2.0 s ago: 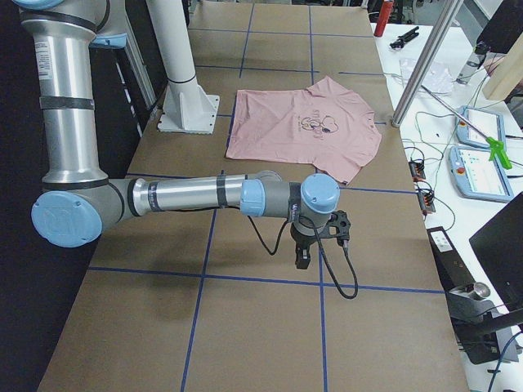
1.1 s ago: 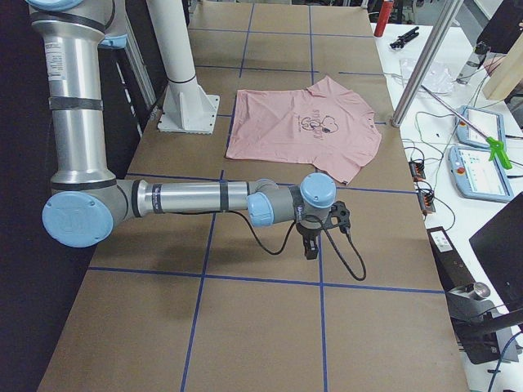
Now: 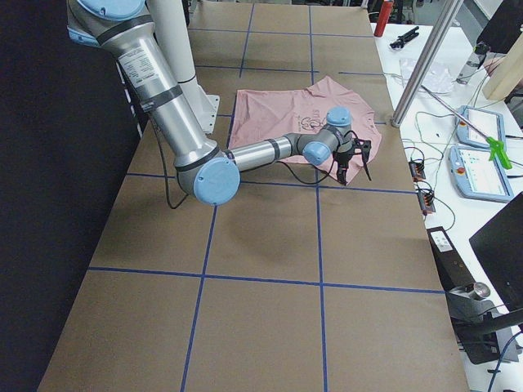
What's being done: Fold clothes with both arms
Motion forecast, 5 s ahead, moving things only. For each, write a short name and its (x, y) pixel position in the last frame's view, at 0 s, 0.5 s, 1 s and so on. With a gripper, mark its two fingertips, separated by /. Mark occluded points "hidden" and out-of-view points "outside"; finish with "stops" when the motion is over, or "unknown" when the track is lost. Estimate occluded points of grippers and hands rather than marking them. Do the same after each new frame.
robot's left gripper: outside outside outside outside outside outside outside (308, 10)/(307, 14) (322, 48)/(322, 55) (328, 67)/(328, 73) (325, 76)/(325, 80)
robot's right gripper: (346, 167)/(343, 182) (349, 174)/(347, 184) (348, 178)/(346, 187) (347, 182)/(346, 186) (351, 168)/(351, 168) (349, 148)/(349, 149) (350, 140)/(348, 148) (344, 132)/(343, 149) (328, 135)/(327, 153) stops

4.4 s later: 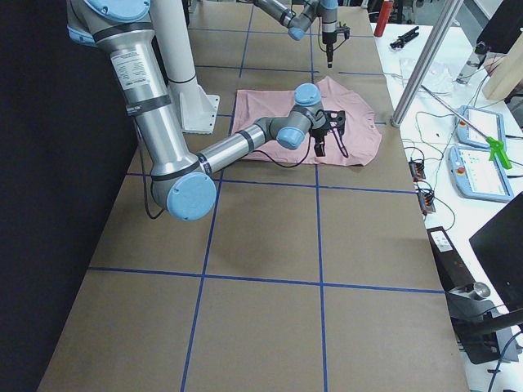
robot's left gripper: (328, 63)/(328, 69) (325, 75)/(325, 79) (326, 79)/(326, 79) (327, 78)/(327, 79) (326, 76)/(327, 80) (325, 77)/(326, 81) (325, 78)/(325, 81) (326, 80)/(326, 80) (327, 85)/(327, 85) (332, 98)/(332, 98) (335, 101)/(335, 101)

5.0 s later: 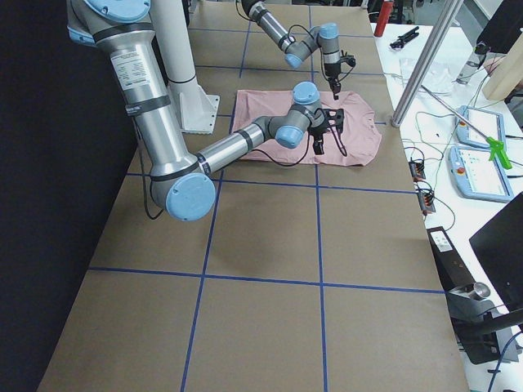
robot's left gripper: (335, 101)/(335, 101) (316, 92)/(319, 94) (294, 78)/(299, 78) (292, 76)/(297, 76) (292, 76)/(297, 76) (292, 76)/(297, 76) (291, 76)/(297, 76) (265, 82)/(270, 86) (236, 88)/(242, 94) (231, 90)/(236, 96) (234, 91)/(238, 95)
robot's right gripper: (323, 133)/(322, 153) (309, 127)/(305, 146) (263, 128)/(255, 145) (236, 139)/(227, 152) (233, 145)/(224, 156) (233, 149)/(225, 159) (230, 154)/(230, 154) (230, 146)/(230, 146) stops

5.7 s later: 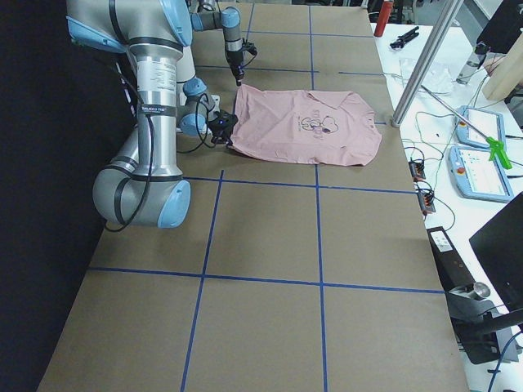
pink printed T-shirt: (304, 127) (293, 126) (295, 126) (306, 127) (317, 127) (319, 129) (321, 131) stops
robot's left gripper: (239, 87)/(239, 87) (230, 73)/(230, 73) (250, 74)/(250, 74) (294, 71)/(294, 71) (323, 74)/(323, 74) (337, 86)/(337, 86) (339, 91)/(340, 92) (338, 91)/(340, 93) (337, 89)/(339, 91) (335, 85)/(337, 87) (334, 85)/(337, 87)
robot's right gripper: (231, 144)/(231, 145) (213, 134)/(213, 134) (243, 130)/(243, 130) (295, 138)/(295, 138) (331, 149)/(331, 149) (343, 156)/(343, 157) (350, 161)/(350, 161) (352, 162)/(351, 164) (347, 155)/(345, 163) (308, 149)/(302, 159) (293, 150)/(287, 161)

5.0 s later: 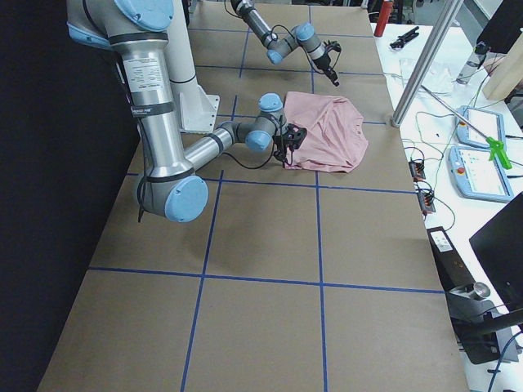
pink printed T-shirt: (324, 133) (324, 133) (324, 133) (324, 133) (294, 139) (252, 146) (243, 148) (243, 148) (243, 148) (243, 148) (252, 143)
robot's left gripper: (334, 85)/(337, 87) (334, 85)/(337, 87) (334, 85)/(337, 87) (334, 85)/(337, 87) (334, 85)/(336, 87) (329, 82)/(331, 84) (310, 82)/(313, 83) (268, 94)/(273, 96) (261, 103)/(265, 106) (264, 105)/(267, 108) (270, 104)/(270, 104)
robot's right gripper: (292, 151)/(286, 161) (291, 156)/(285, 166) (289, 160)/(284, 169) (286, 165)/(286, 165) (268, 150)/(268, 150) (205, 122)/(205, 123) (203, 119)/(198, 129) (263, 119)/(252, 137) (287, 129)/(276, 145) stops

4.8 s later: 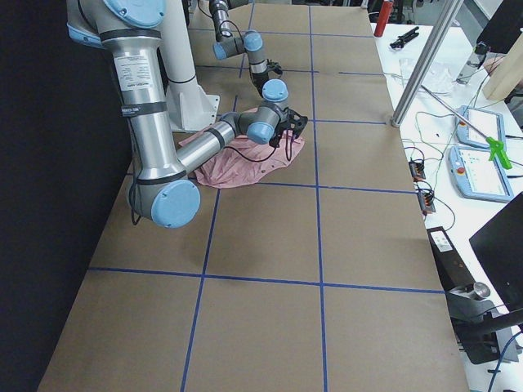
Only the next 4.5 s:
pink printed T-shirt: (243, 148) (263, 138) (284, 128) (306, 120) (311, 118) stops
robot's left gripper: (266, 106)/(267, 107) (284, 98)/(284, 98) (326, 96)/(326, 96) (349, 85)/(350, 85) (334, 78)/(339, 80) (331, 79)/(336, 81) (330, 81)/(334, 83) (316, 81)/(322, 83) (275, 85)/(281, 87) (262, 91)/(268, 94)
robot's right gripper: (288, 129)/(278, 146) (287, 125)/(278, 142) (287, 125)/(277, 141) (284, 122)/(274, 139) (272, 125)/(261, 138) (270, 127)/(261, 138) (266, 130)/(264, 133) (266, 126)/(265, 127) stops

